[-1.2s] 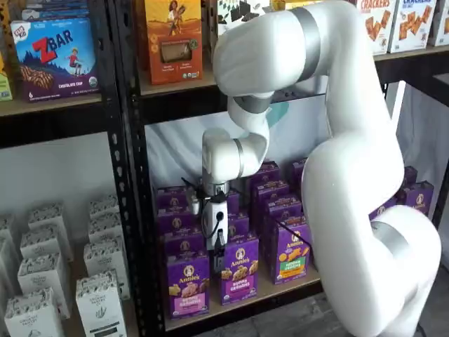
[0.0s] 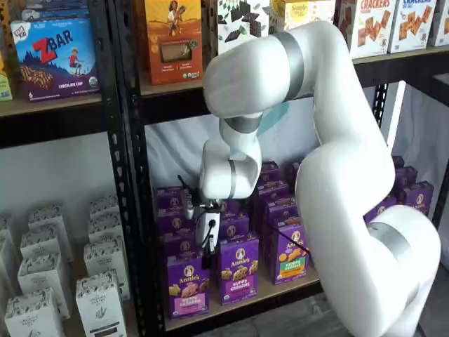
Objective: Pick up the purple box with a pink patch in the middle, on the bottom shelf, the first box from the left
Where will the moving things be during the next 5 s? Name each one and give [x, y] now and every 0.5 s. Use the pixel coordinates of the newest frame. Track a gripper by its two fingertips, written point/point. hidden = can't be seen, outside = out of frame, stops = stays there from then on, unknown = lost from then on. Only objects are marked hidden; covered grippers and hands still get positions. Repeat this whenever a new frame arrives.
white gripper with black fingers: [206, 269]/[201, 253] [205, 270]/[200, 253] [203, 278]/[197, 260] [201, 282]/[196, 264] [200, 284]/[195, 266] [199, 283]/[194, 267] [198, 282]/[194, 269] [196, 281]/[194, 270] [196, 281]/[194, 270] [197, 280]/[194, 271] [201, 282]/[198, 272]

